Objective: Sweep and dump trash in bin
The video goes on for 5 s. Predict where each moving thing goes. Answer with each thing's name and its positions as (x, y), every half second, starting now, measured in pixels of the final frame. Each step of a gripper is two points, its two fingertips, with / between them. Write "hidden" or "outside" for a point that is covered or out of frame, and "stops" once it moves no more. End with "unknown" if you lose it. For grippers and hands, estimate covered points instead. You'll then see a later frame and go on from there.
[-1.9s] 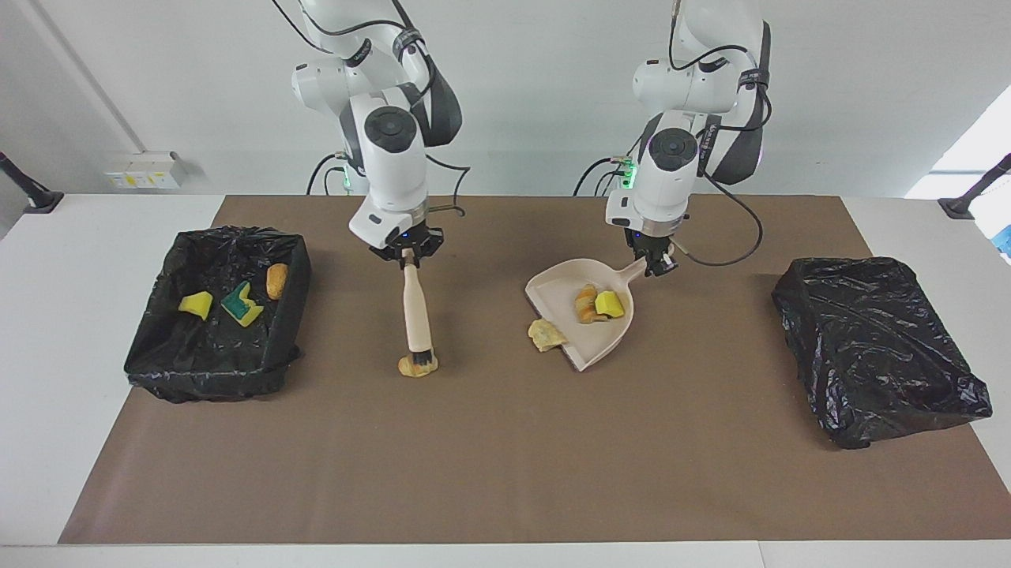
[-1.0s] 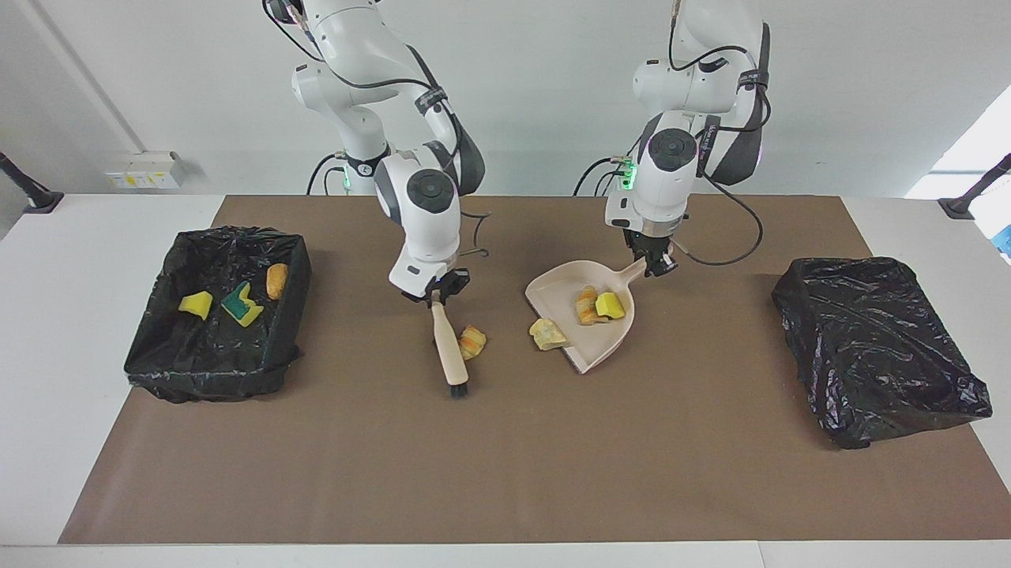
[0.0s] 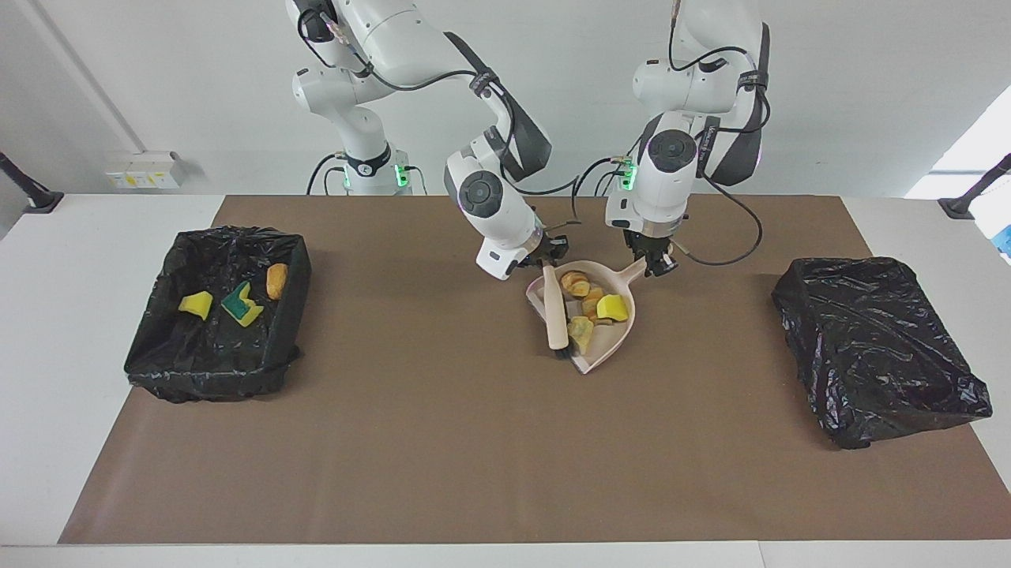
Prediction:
beige hand brush: (554, 309) (564, 289) (521, 266) (529, 242) (551, 240) (561, 244) (562, 240) stops
beige dustpan: (586, 311) (586, 311) (606, 322) (643, 333) (703, 322) (793, 302) (863, 292) (914, 292) (927, 294) (936, 295) (949, 303)
small golden croissant: (575, 284) (580, 281) (577, 304) (607, 317) (663, 303) (750, 277) (815, 269) (866, 271) (867, 276) (840, 286) (836, 290)
croissant with pale underside: (580, 333) (586, 324) (586, 328) (624, 342) (680, 329) (767, 304) (834, 296) (883, 296) (858, 304) (828, 309) (828, 309)
curved golden croissant: (594, 305) (597, 303) (614, 314) (648, 323) (708, 312) (797, 294) (865, 284) (916, 283) (908, 292) (858, 315) (859, 319)
yellow sponge piece: (611, 308) (614, 306) (633, 314) (672, 322) (734, 313) (825, 296) (896, 287) (948, 286) (935, 299) (888, 321) (866, 349)
robot's left gripper: (639, 265)/(648, 275) (640, 266)/(649, 276) (655, 270)/(666, 280) (684, 274)/(697, 282) (753, 260)/(766, 271) (852, 252)/(866, 264) (930, 241)/(945, 253) (996, 235)/outside outside outside outside
robot's right gripper: (543, 266)/(554, 263) (551, 245)/(561, 243) (508, 220)/(519, 217) (521, 200)/(532, 199) (545, 209)/(556, 209) (551, 212)/(561, 212) (534, 202)/(568, 203) (481, 202)/(525, 197) (386, 220)/(435, 207) (309, 234)/(362, 222) (271, 232)/(328, 226)

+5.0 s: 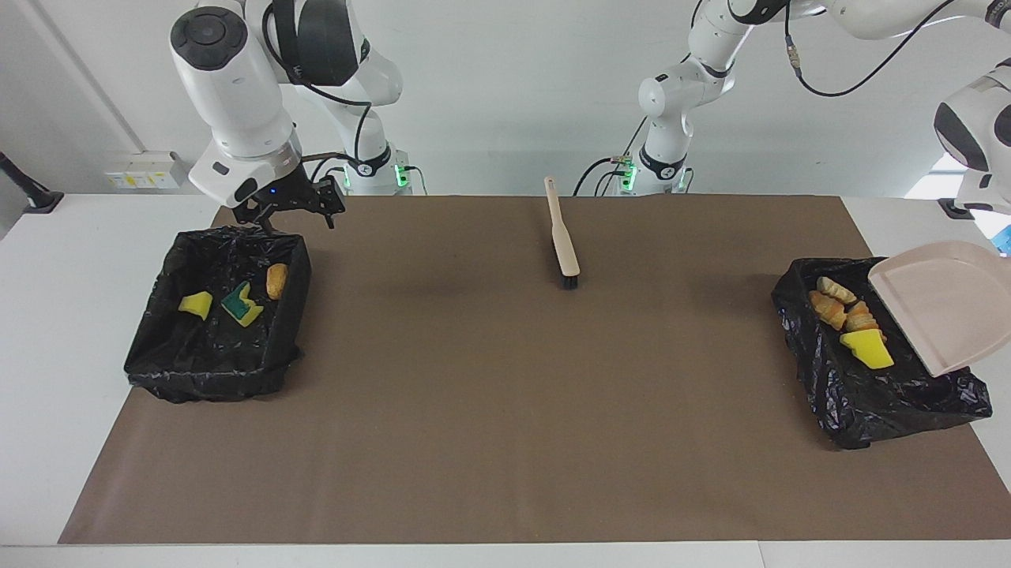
beige dustpan: (949, 303) (931, 307) (883, 315) (764, 327) (651, 352) (590, 377) (561, 381) (548, 382) stops
robot's left gripper: outside outside (938, 240)/(959, 249) (791, 248)/(810, 254) (646, 277)/(663, 279) (578, 310)/(593, 312) (564, 313)/(579, 316) (548, 315)/(563, 318) (559, 316)/(598, 320) (637, 314)/(682, 312) (706, 280)/(754, 278)
robot's right gripper: (271, 232)/(328, 225) (240, 241)/(298, 239) (216, 209)/(275, 209) stops

